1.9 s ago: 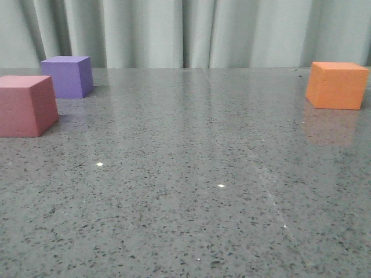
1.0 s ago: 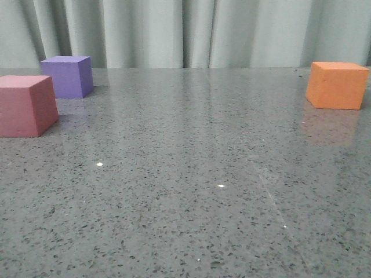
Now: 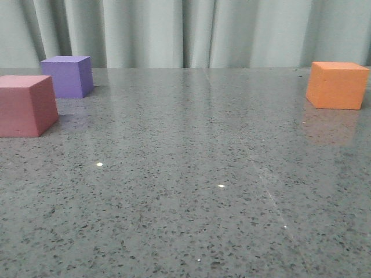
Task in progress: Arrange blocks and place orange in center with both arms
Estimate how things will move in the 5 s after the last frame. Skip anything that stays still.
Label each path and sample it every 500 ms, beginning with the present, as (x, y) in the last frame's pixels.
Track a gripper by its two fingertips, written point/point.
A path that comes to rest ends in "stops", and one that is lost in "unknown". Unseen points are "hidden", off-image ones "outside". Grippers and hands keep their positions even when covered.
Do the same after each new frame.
orange block: (337, 85) (337, 85) (337, 85) (337, 85) (337, 85) (337, 85) (337, 85) (336, 84) (333, 80) (271, 46) (199, 81)
right gripper: outside outside outside outside outside (321, 30)/(370, 32) (317, 58)/(368, 59) (312, 79)/(365, 79) (308, 78)/(361, 75) (246, 46)/(299, 39) (175, 82)/(226, 77)

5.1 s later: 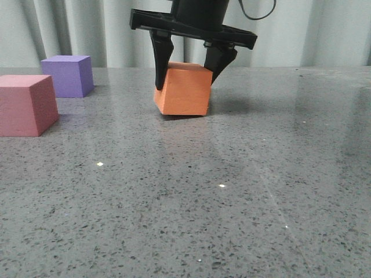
left gripper: outside outside outside outside outside outside outside outside (189, 47)/(165, 42) (190, 65)/(167, 59) (192, 90)/(173, 81)
right gripper: (159, 90)/(209, 85) (157, 89)/(209, 94) (160, 16)/(217, 28) (203, 5)/(267, 19) (276, 2)/(345, 22) outside outside outside outside outside outside

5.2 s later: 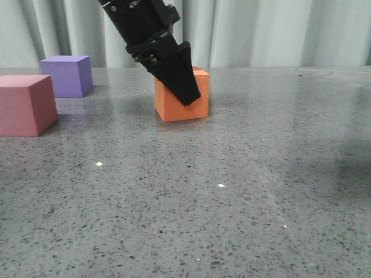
orange block: (182, 94) (169, 58) (115, 12) (44, 4) (30, 25) (35, 55) (39, 78) (39, 87) stops
left gripper: (192, 101)/(175, 90) (179, 61)/(156, 53) outside (46, 4)/(2, 0) (47, 24)/(2, 16) (54, 54)/(8, 47) (60, 73)/(13, 69) (64, 73)/(14, 70) (63, 64)/(16, 65) outside outside

